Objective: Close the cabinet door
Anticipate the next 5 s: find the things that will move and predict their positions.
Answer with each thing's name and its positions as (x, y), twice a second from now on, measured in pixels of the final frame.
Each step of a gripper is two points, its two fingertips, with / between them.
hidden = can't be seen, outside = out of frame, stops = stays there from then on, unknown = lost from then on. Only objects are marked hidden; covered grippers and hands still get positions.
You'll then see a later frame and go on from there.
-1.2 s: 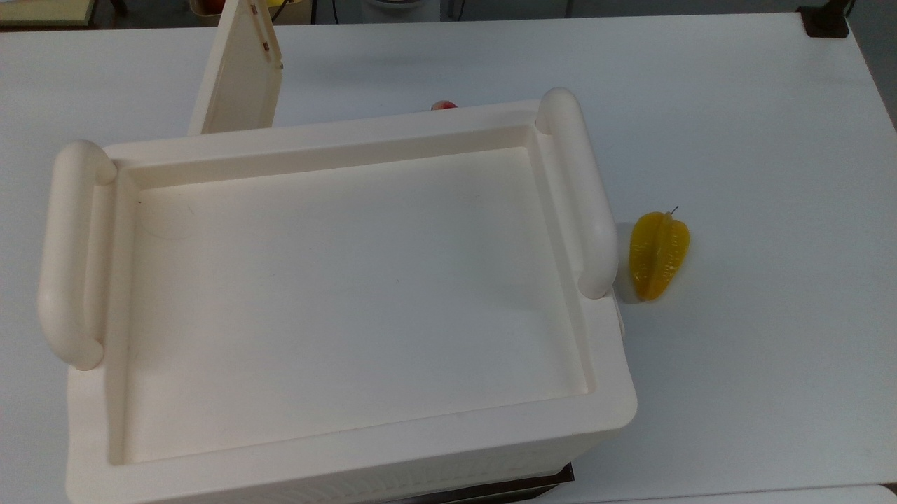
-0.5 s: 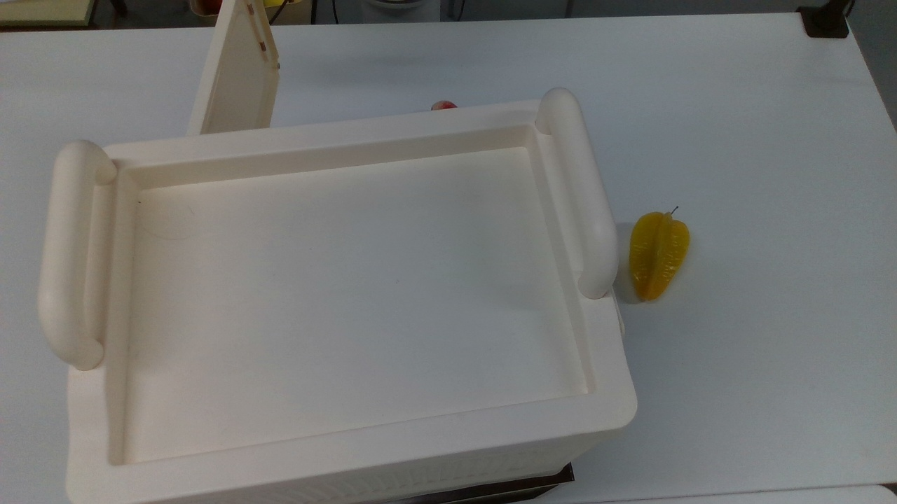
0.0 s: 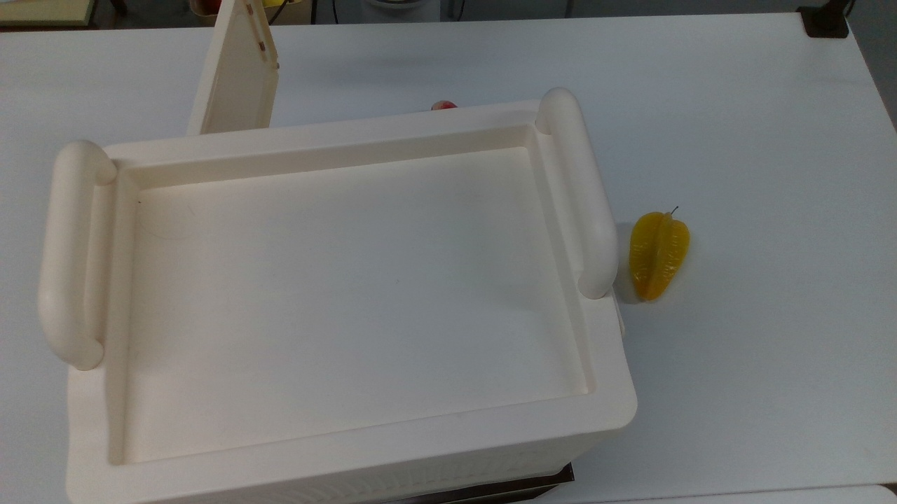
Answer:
cream cabinet door: (238, 115) (238, 115) (237, 115) (237, 115) (253, 119) (280, 127) (309, 141) (356, 197) (359, 220) (359, 221) hidden
gripper: outside outside (230, 4)/outside (179, 36)/(179, 36) (212, 89)/(213, 89) (287, 100)/(287, 100) (335, 104)/(335, 103) (392, 156)/(393, 156) (409, 186)/(410, 186) (413, 187)/(414, 186) (352, 78)/(353, 77)

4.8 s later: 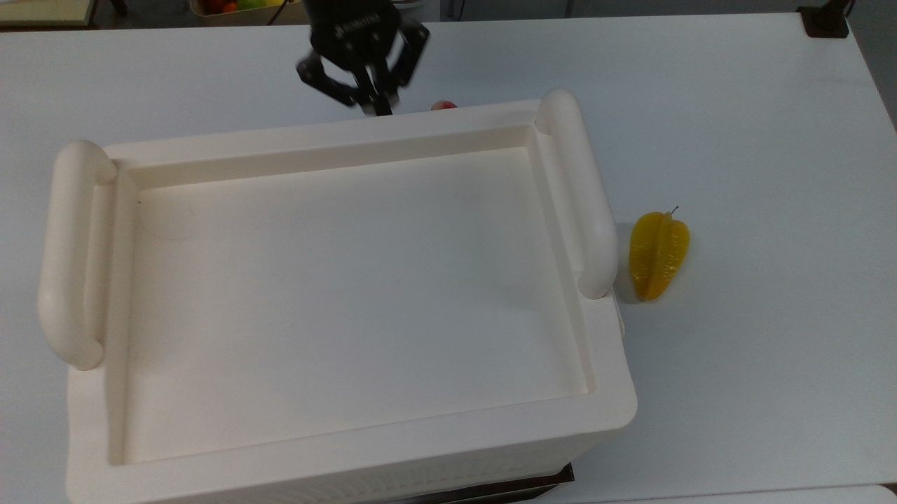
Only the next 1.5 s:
gripper: (394, 137)/(395, 137) (307, 27)/(319, 25) (276, 18)/(344, 9) (274, 23)/(347, 15)

